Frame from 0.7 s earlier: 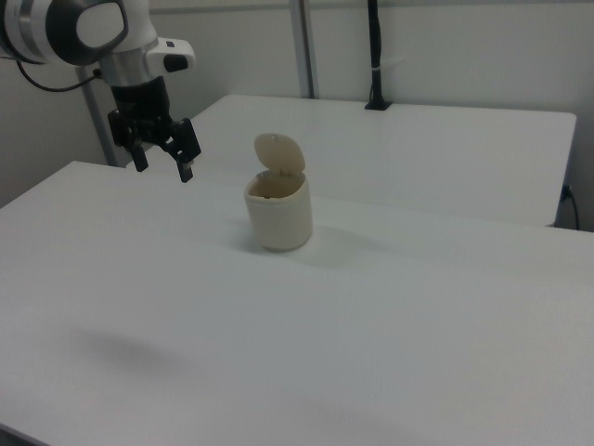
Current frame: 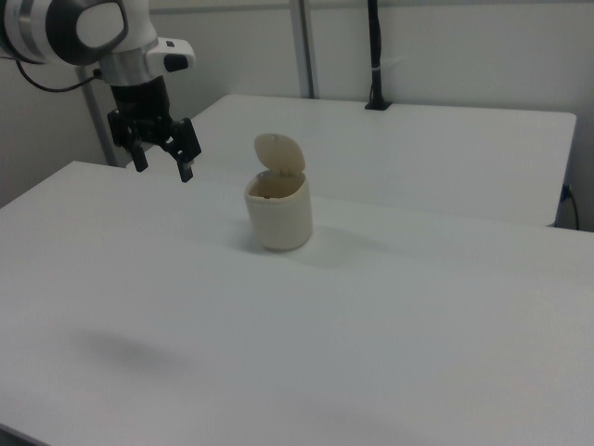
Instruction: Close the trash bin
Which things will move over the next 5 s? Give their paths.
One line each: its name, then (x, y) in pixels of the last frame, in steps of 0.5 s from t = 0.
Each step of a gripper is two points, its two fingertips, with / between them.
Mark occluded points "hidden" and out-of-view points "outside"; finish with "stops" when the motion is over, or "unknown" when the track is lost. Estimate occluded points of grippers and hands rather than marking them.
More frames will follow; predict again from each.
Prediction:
cream trash bin lid: (279, 154) (279, 154) (279, 154) (279, 154) (279, 154) (279, 154) (279, 154) (279, 156) (277, 160) (277, 165) (278, 172)
gripper: (188, 179)/(147, 170) (188, 179)/(147, 170) (216, 169)/(175, 164) (236, 141)/(226, 136) (245, 111)/(245, 111) (264, 111)/(263, 110) (273, 116)/(273, 116) (284, 131)/(284, 130) (286, 140)/(286, 140) (279, 151)/(279, 151) (279, 171)/(278, 170)

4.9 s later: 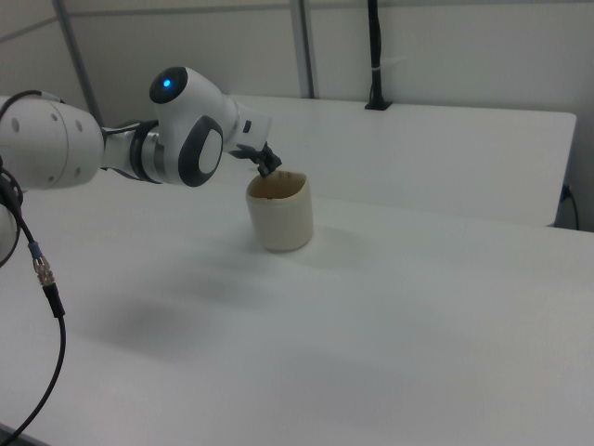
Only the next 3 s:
cream trash bin lid: (278, 170) (278, 177) (278, 184) stops
gripper: (279, 165)/(278, 164) (277, 189)/(277, 189) (277, 189)/(276, 189) (254, 157)/(253, 156) (192, 163)/(179, 145) (187, 170)/(152, 160) (207, 176)/(163, 170)

